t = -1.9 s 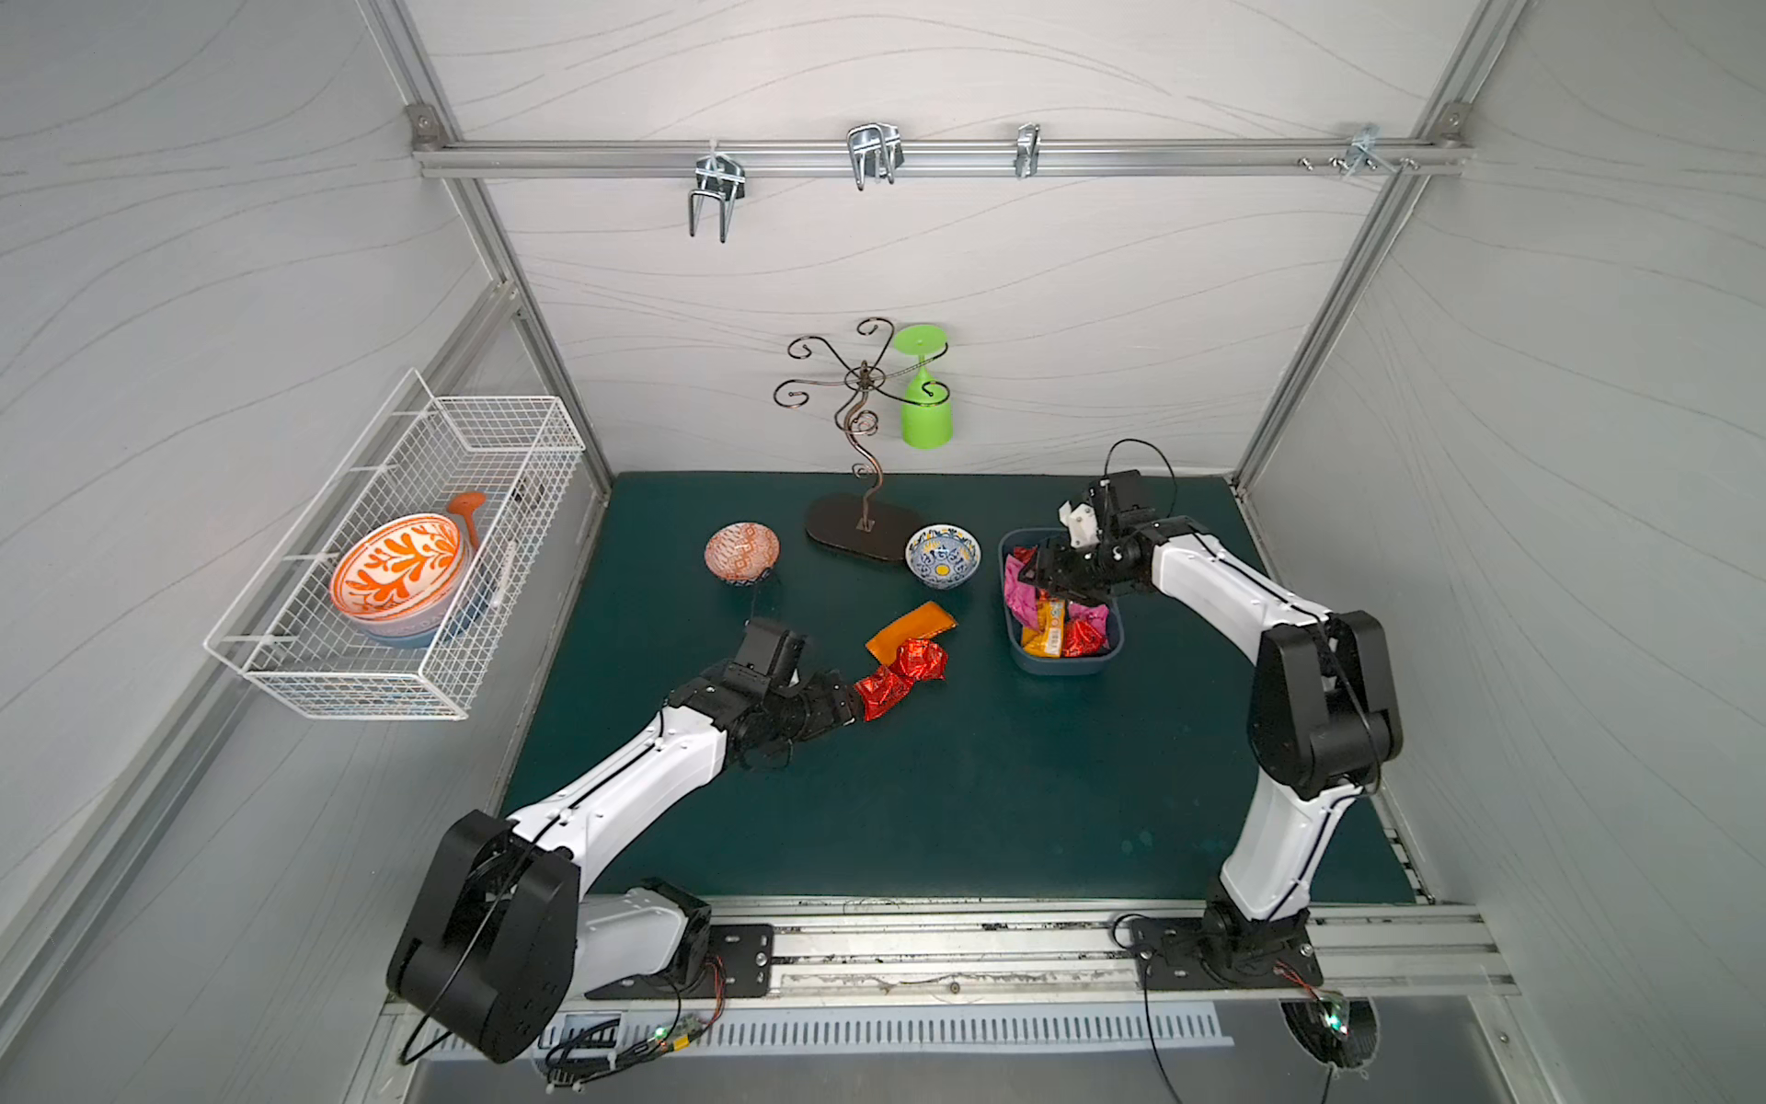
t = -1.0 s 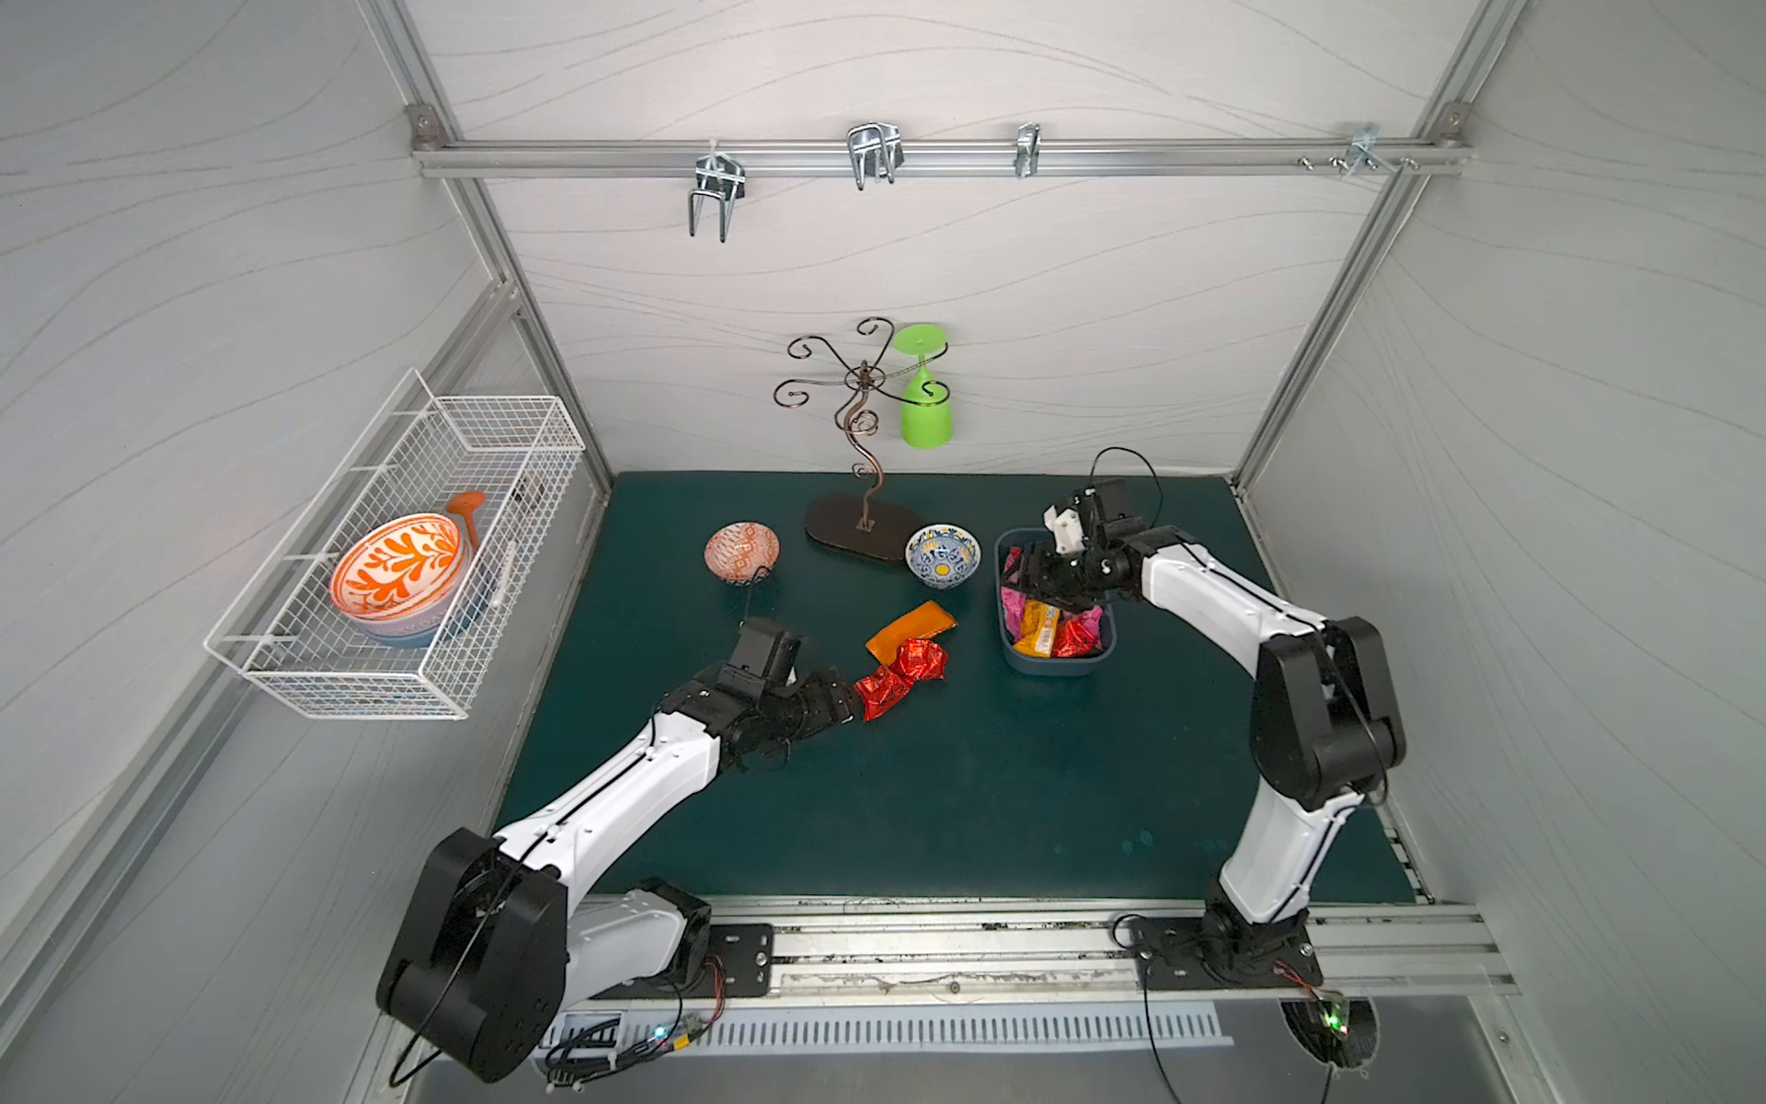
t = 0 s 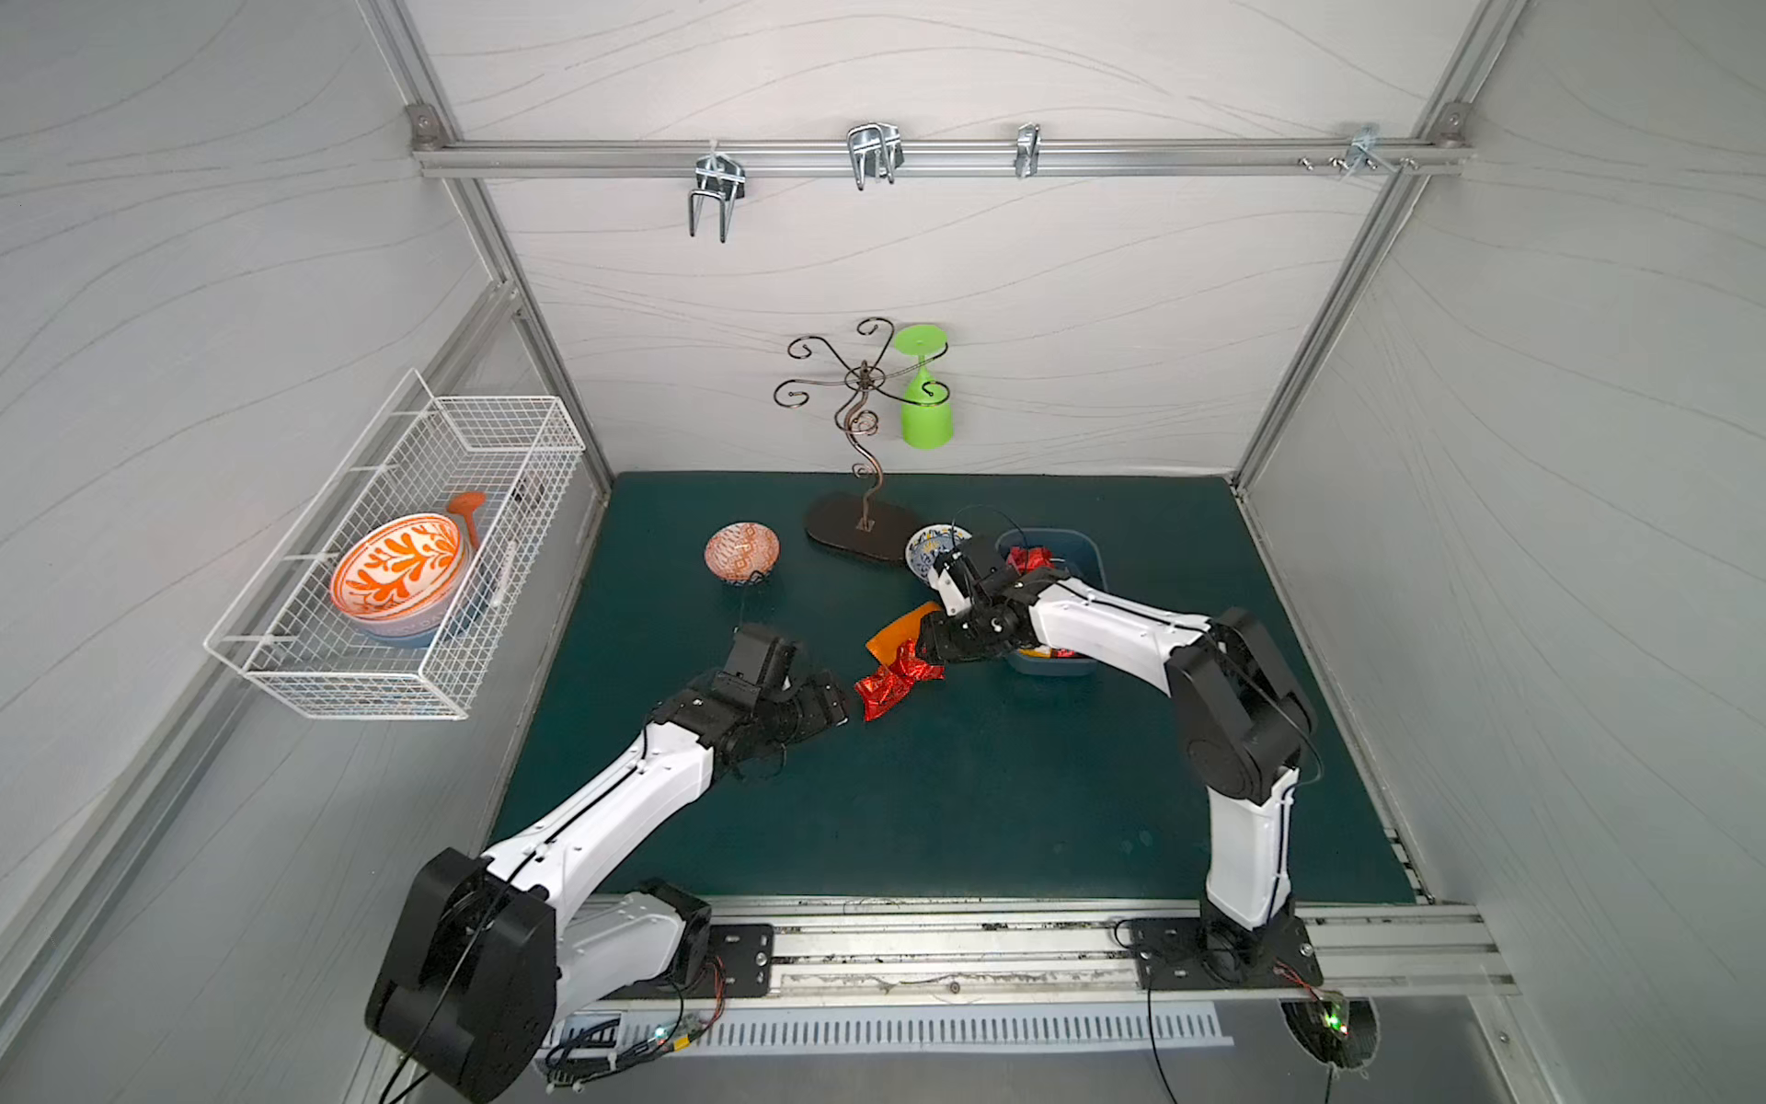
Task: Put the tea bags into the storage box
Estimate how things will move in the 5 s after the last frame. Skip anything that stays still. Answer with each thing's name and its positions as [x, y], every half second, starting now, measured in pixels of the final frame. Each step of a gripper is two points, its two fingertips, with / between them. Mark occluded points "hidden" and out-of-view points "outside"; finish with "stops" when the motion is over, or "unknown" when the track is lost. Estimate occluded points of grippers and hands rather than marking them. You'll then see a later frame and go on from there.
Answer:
red tea bag: [919, 660] [919, 660] [939, 634] [996, 577] [1049, 571] [1049, 574] hidden [1049, 574] stops
left gripper: [844, 720]/[831, 687] [844, 720]/[831, 687] [845, 721]/[831, 688] [847, 723]/[833, 690] [847, 723]/[833, 688] [847, 723]/[833, 689] [835, 725]/[820, 691] [798, 743]/[776, 716] [792, 745]/[770, 720] [792, 745]/[770, 720] [798, 731]/[776, 704]
right gripper: [919, 657]/[924, 635] [924, 657]/[930, 635] [955, 636]/[956, 622] [1018, 582]/[1021, 569] [1082, 579]/[1088, 553] [1059, 592]/[1067, 566] [948, 650]/[946, 627] [857, 721]/[834, 693] stops

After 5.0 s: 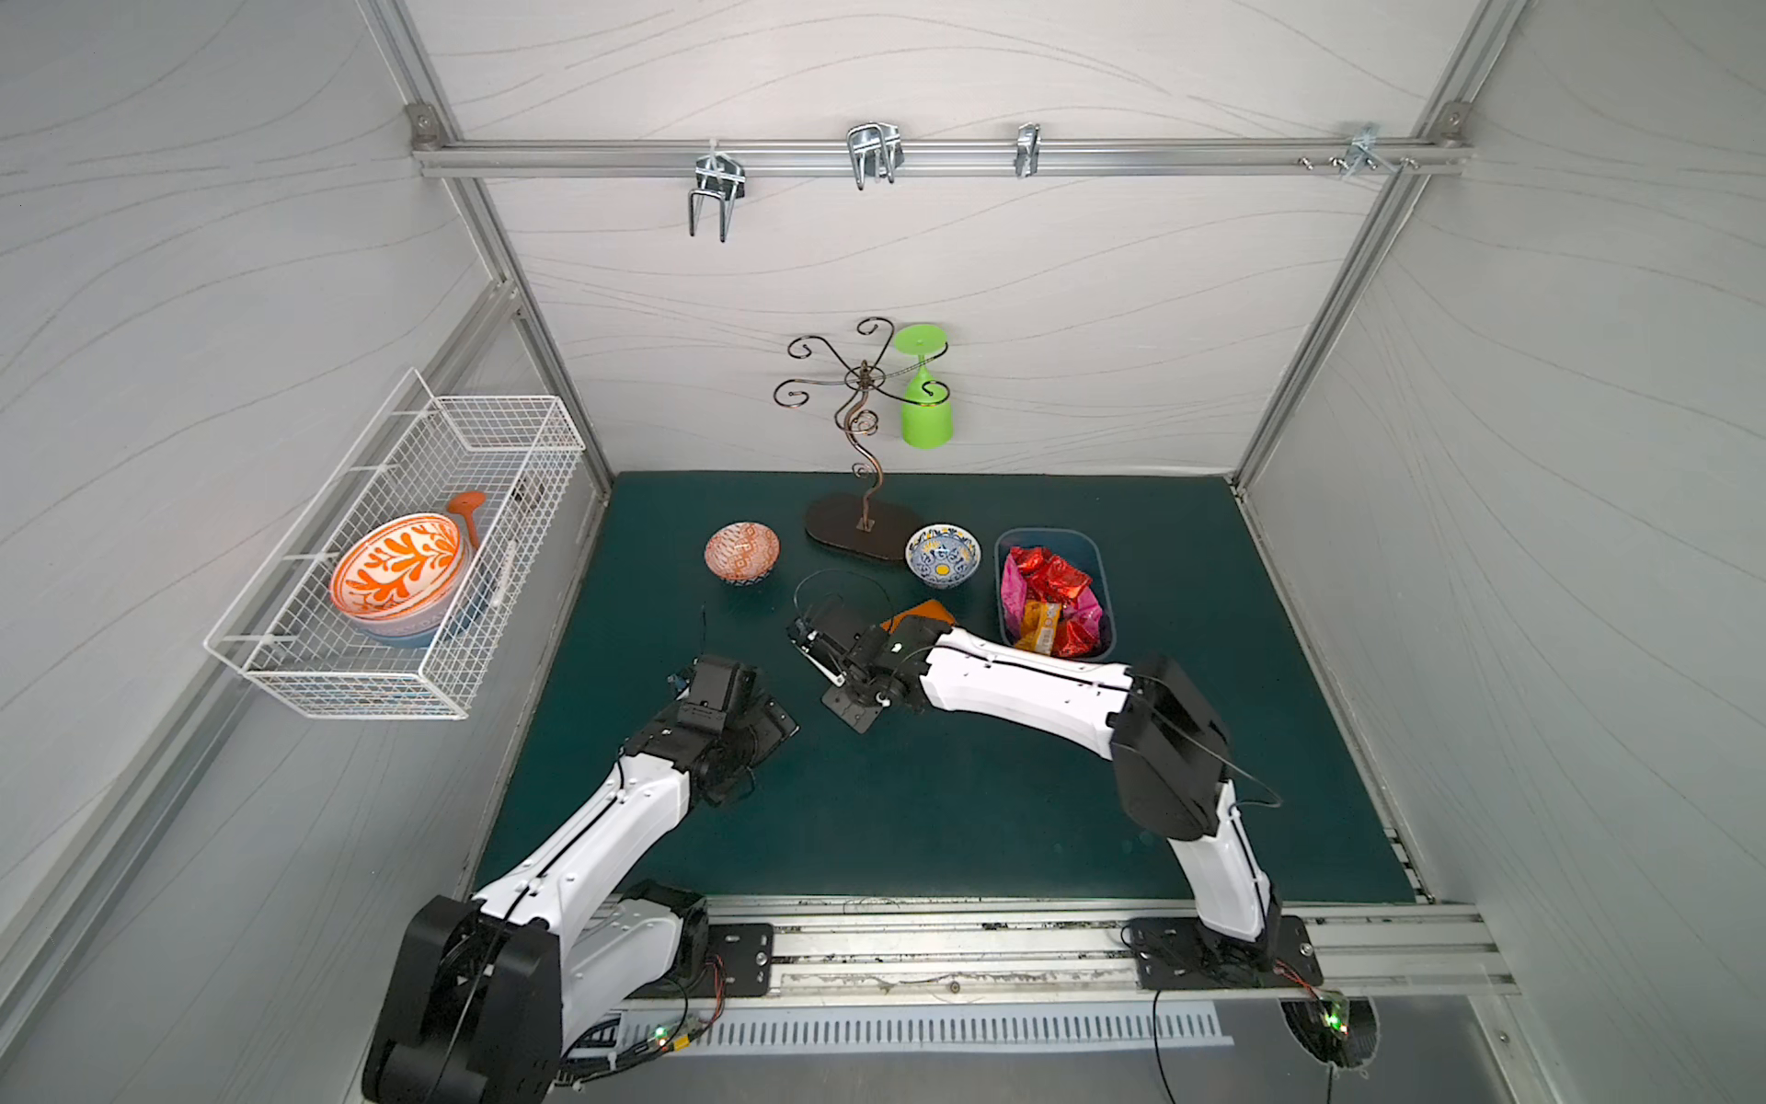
red tea bag: hidden [950, 592] [1056, 533] [1056, 548] [1065, 566] stops
orange tea bag: [911, 629] [911, 629] [911, 629] [911, 629] [911, 629] [911, 629] [912, 629] [917, 629] [927, 625] [954, 619] [999, 606]
left gripper: [798, 731]/[775, 704] [836, 714]/[821, 678] [852, 724]/[843, 686] [848, 725]/[838, 682] [860, 711]/[853, 670] [894, 653]/[899, 609] [897, 677]/[916, 644] [901, 670]/[924, 646] [910, 666]/[928, 643] [932, 659]/[946, 632] [980, 643]/[988, 618]
right gripper: [855, 729]/[833, 707] [959, 595]/[950, 577] [1066, 523]/[1070, 511] [1077, 534]/[1078, 517] [1097, 566]/[1086, 533] [1078, 579]/[1079, 548] [1089, 652]/[1095, 622] [1089, 643]/[1094, 613] [1098, 631]/[1103, 603] [1108, 638]/[1115, 609] [1120, 658]/[1131, 629]

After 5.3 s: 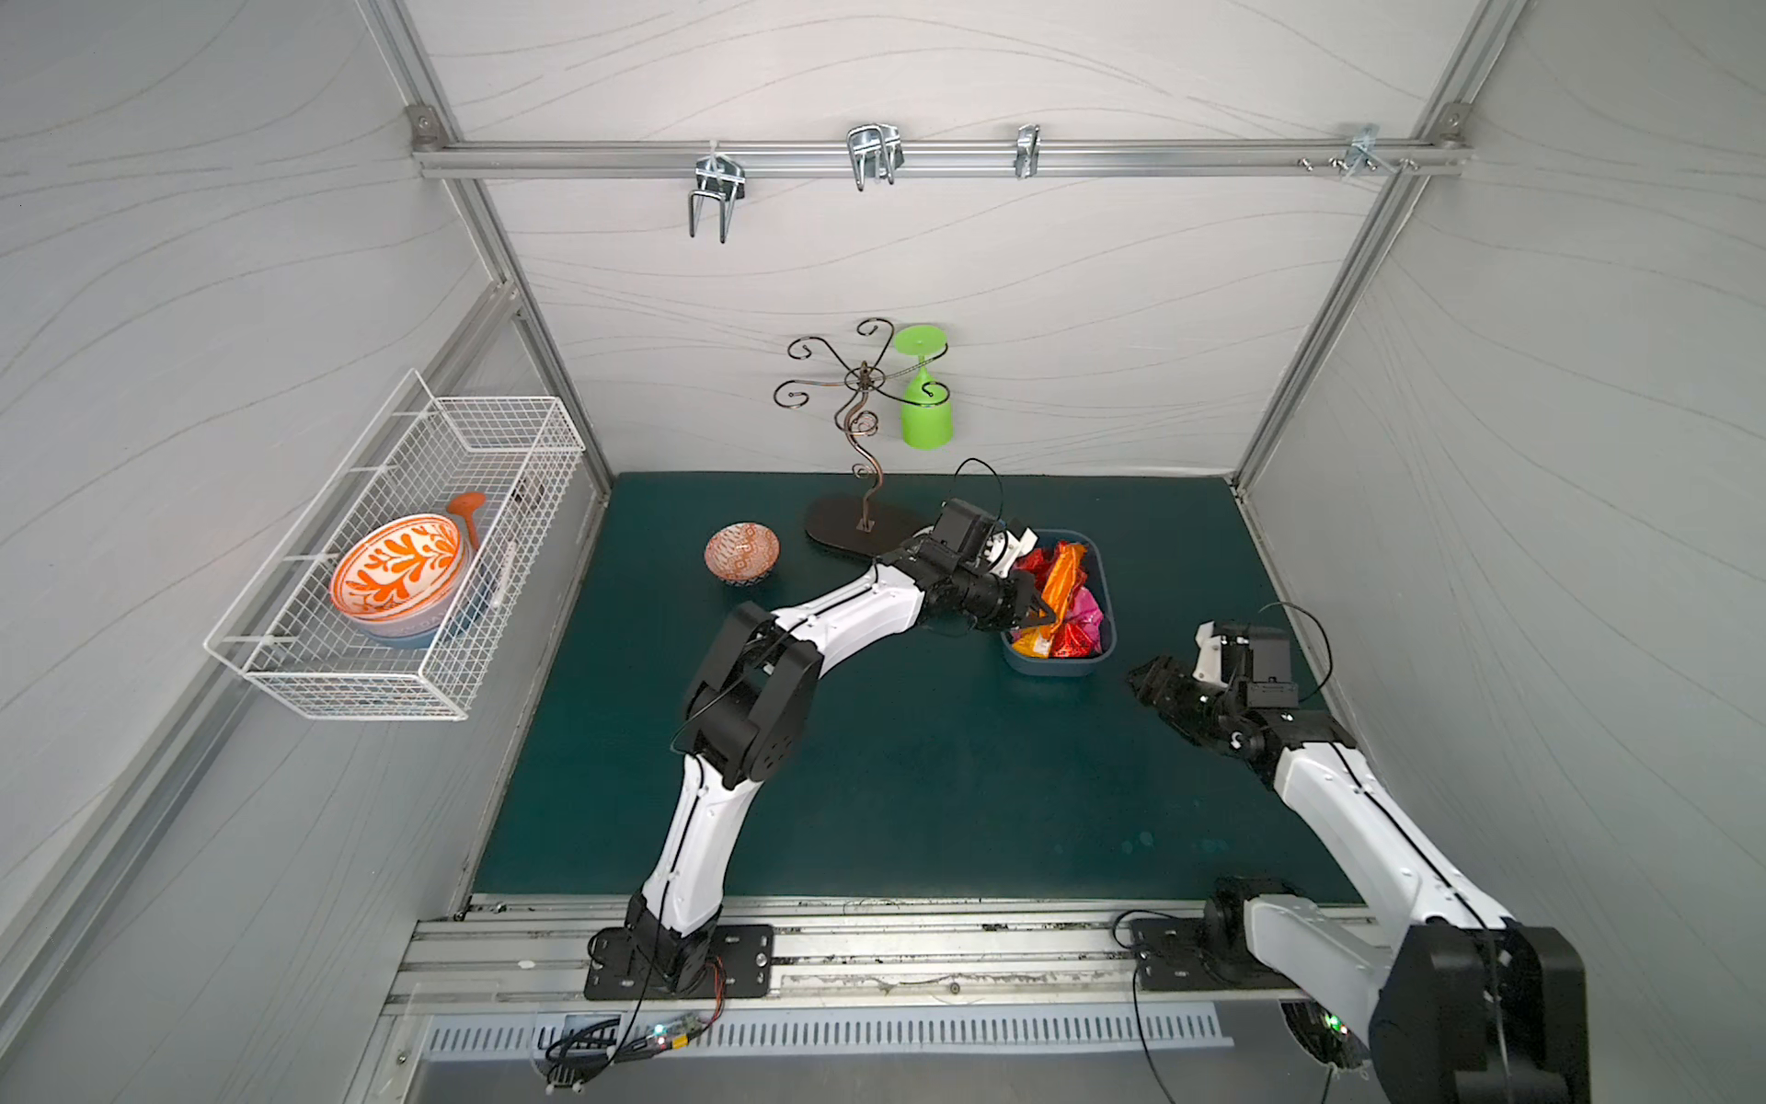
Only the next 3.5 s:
left gripper: [1049, 621]/[1049, 607] [1065, 621]/[1065, 607] [1049, 621]/[1054, 599] [1038, 591]/[1046, 566] [972, 613]/[980, 578] [804, 645]/[828, 631] [703, 657]/[738, 657] [709, 665]/[745, 665]
right gripper: [1131, 687]/[1148, 662] [1140, 687]/[1159, 662] [1142, 682]/[1165, 654] [1148, 676]/[1167, 646] [1145, 669]/[1153, 639] [1126, 666]/[1130, 636] stops

